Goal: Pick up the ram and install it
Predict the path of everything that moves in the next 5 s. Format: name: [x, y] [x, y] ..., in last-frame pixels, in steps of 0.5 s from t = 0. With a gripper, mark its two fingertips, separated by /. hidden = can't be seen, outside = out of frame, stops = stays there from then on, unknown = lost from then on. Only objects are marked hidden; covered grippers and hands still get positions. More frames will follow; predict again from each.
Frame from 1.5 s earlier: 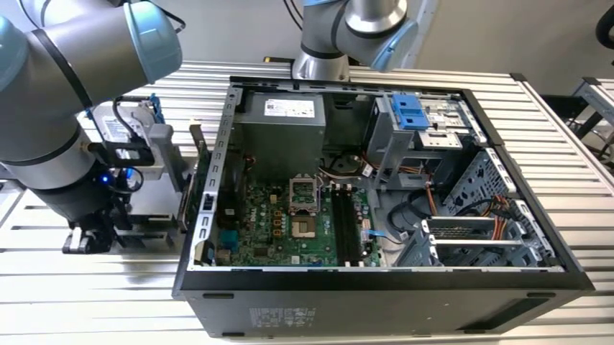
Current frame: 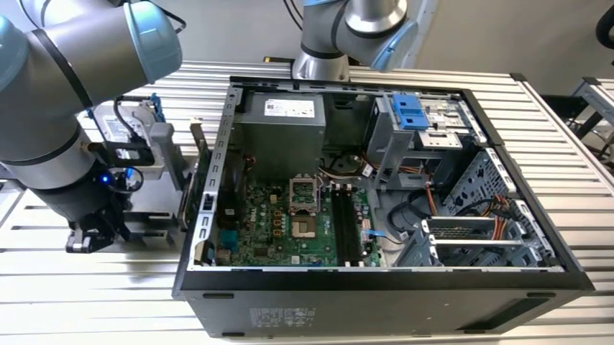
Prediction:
RAM stick: [120, 235] [120, 235] [120, 235] [119, 234] [118, 232] [116, 230] [114, 227] [113, 225] [111, 223] [109, 220] [107, 218]
gripper: [127, 210]/[107, 261] [120, 238]/[120, 238] [120, 237]/[120, 237] [119, 236]/[119, 236] [119, 235]/[119, 235] [116, 232]/[116, 232] [114, 229]/[114, 229] [112, 226]/[112, 226] [111, 224]/[111, 224] [109, 222]/[109, 222] [107, 219]/[107, 219]

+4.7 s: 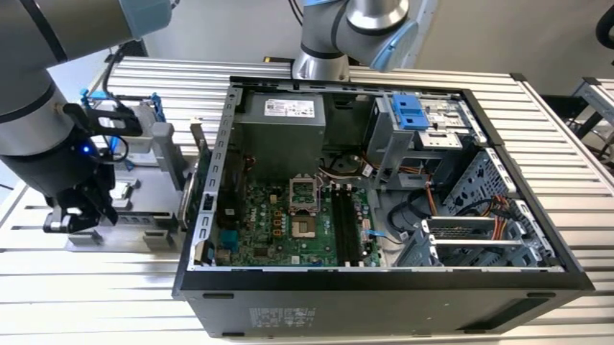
RAM stick: [108, 219] [106, 217] [104, 214] [102, 211] [100, 209] [97, 206] [95, 204] [93, 201] [91, 198] [88, 194] [85, 190]
gripper: [108, 220]/[108, 220] [106, 217]/[106, 217] [104, 215]/[104, 215] [102, 212]/[102, 212] [100, 209]/[100, 209] [98, 206]/[98, 206] [96, 203]/[96, 203] [94, 201]/[94, 201] [92, 198]/[92, 198] [90, 195]/[90, 195] [87, 191]/[87, 191]

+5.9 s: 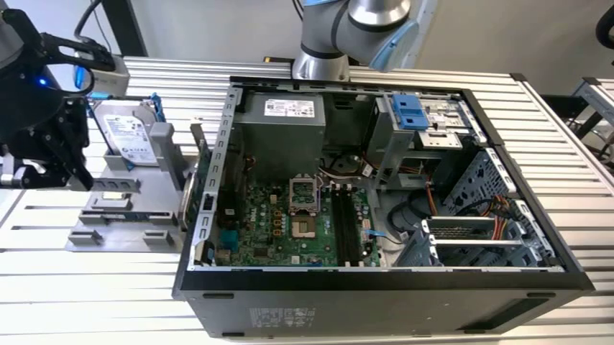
RAM stick: [80, 184] [77, 180] [74, 177] [71, 173] [67, 169] [64, 165] [61, 161] [57, 156] [54, 151] [49, 147] [45, 142]
gripper: [83, 185]/[83, 185] [80, 181]/[80, 181] [78, 178]/[78, 178] [75, 175]/[75, 175] [73, 171]/[73, 171] [70, 166]/[70, 166] [66, 162]/[66, 162] [63, 157]/[63, 157] [59, 152]/[59, 152] [56, 147]/[56, 147] [53, 143]/[53, 143]

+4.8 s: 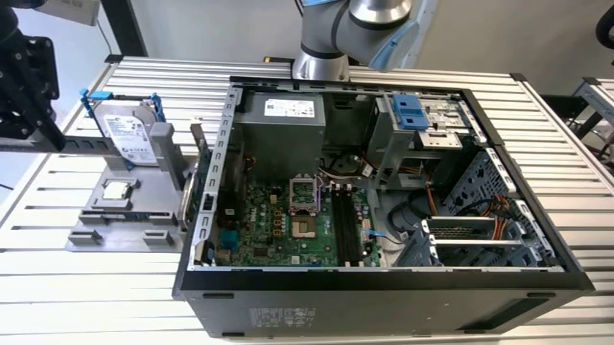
RAM stick: [47, 144] [43, 138] [39, 133] [36, 129] [33, 125] [30, 120] [29, 117] [28, 116] [28, 116] [28, 115] [39, 115]
gripper: [54, 145]/[54, 145] [51, 140]/[51, 140] [48, 135]/[48, 135] [44, 131]/[44, 131] [41, 126]/[41, 126] [38, 122]/[38, 122] [36, 119]/[36, 119] [36, 119]/[36, 119] [35, 118]/[35, 118] [35, 118]/[35, 118] [47, 118]/[47, 118]

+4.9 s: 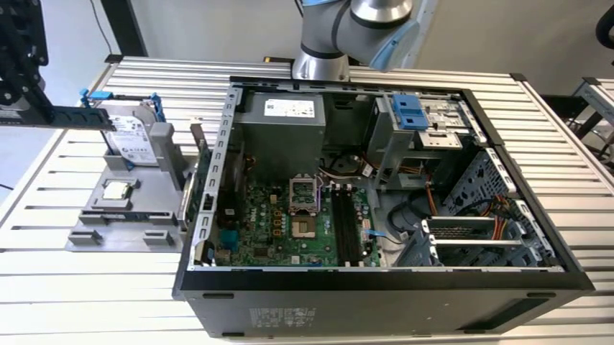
RAM stick: [36, 115] [51, 116] [67, 116] [83, 116] [100, 116] [115, 117] [130, 118] [143, 118] [156, 118] [160, 118] [164, 118]
gripper: [44, 118]/[44, 118] [60, 118]/[60, 118] [76, 119]/[76, 119] [92, 119]/[92, 119] [108, 119]/[108, 119] [122, 120]/[122, 120] [136, 120]/[136, 120] [150, 120]/[150, 120] [164, 121]/[164, 121] [175, 121]/[175, 121] [176, 121]/[176, 121]

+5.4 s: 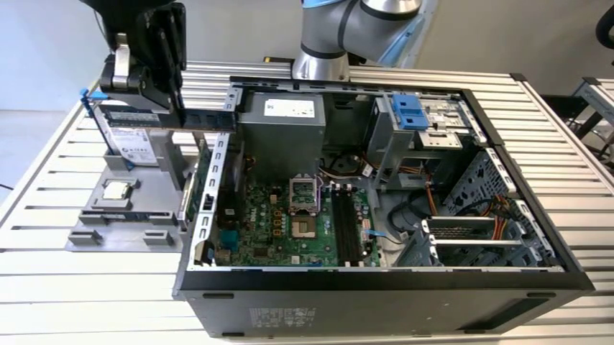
RAM stick: [167, 118] [168, 118] [180, 118] [200, 119] [229, 120] [249, 120] [262, 120] [276, 120] [289, 121] [302, 121] [313, 121]
gripper: [177, 121]/[177, 121] [177, 121]/[177, 121] [185, 121]/[185, 121] [204, 122]/[204, 122] [227, 122]/[227, 122] [254, 123]/[254, 123] [270, 123]/[270, 123] [283, 124]/[283, 124] [295, 124]/[295, 124] [307, 124]/[307, 124] [318, 125]/[318, 125]

